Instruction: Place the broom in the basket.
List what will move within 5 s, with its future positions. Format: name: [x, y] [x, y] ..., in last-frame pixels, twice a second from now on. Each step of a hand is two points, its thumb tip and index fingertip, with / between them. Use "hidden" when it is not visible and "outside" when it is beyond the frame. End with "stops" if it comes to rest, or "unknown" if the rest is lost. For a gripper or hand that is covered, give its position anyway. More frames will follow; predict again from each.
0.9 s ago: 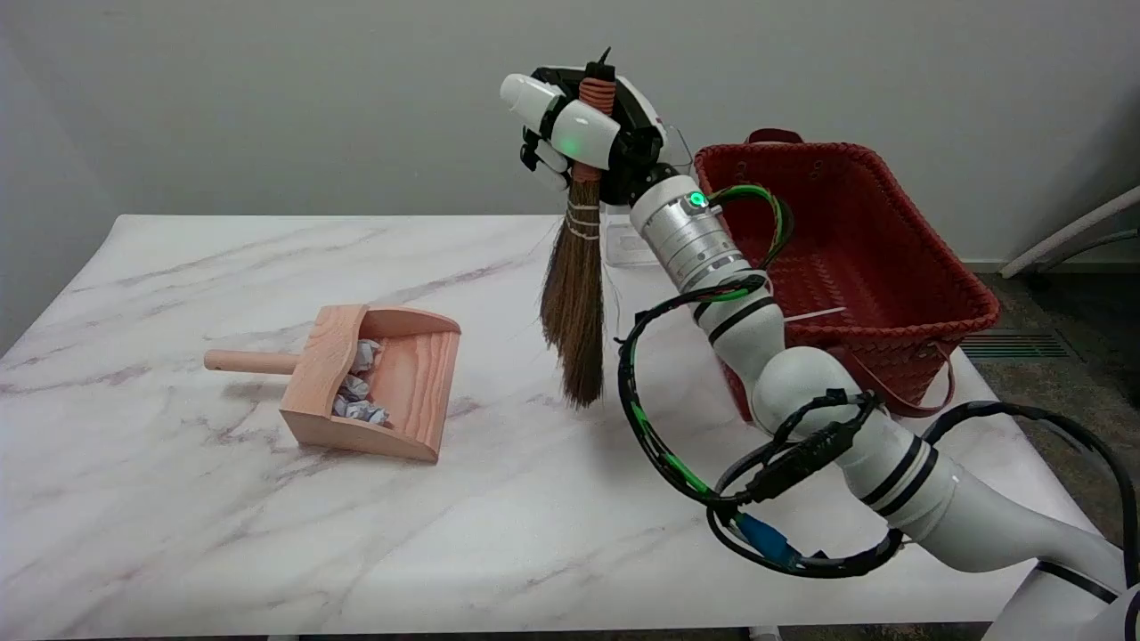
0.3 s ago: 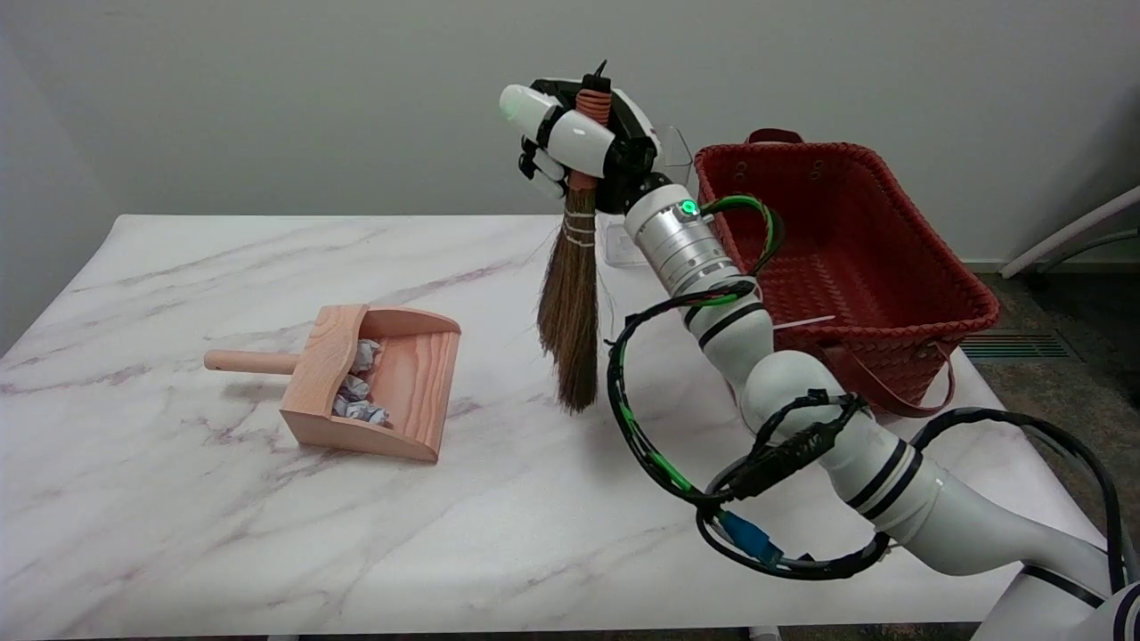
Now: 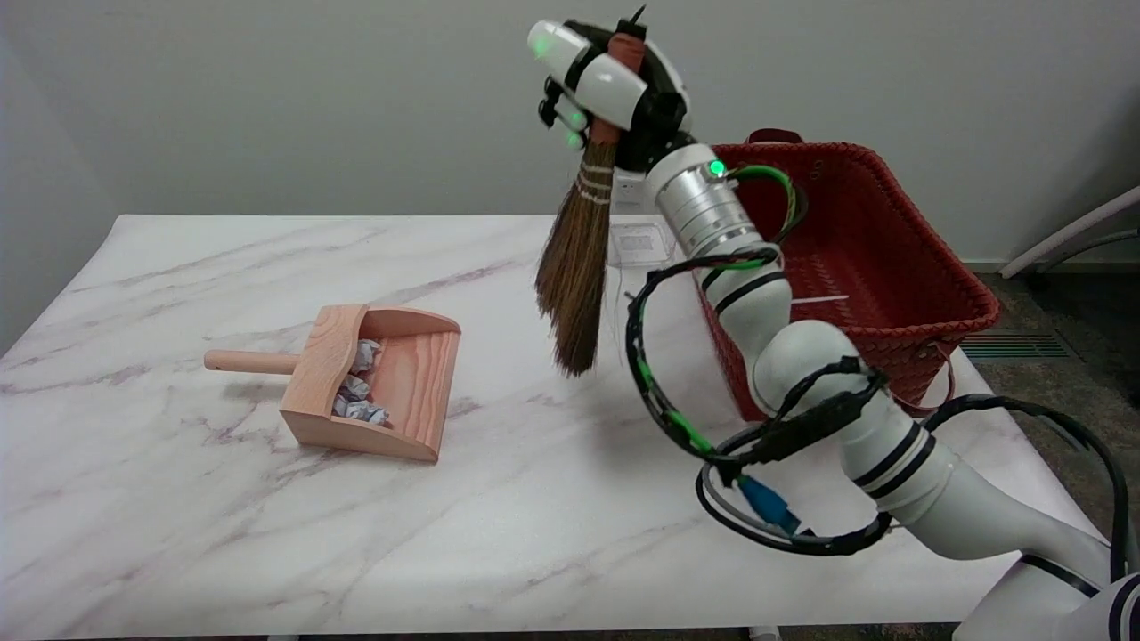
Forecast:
straw hand broom: [586, 217] [650, 128] [768, 66] [796, 113] [817, 149] [806, 182] [764, 231] [757, 246] [759, 263] [767, 276] [767, 276]
white robot hand: [536, 37]/[563, 62] outside outside outside outside [752, 38]/[770, 50] [680, 123]/[705, 135] [658, 148]/[685, 150] [643, 175]/[661, 153] [662, 175]/[667, 130] [717, 137]/[725, 89]

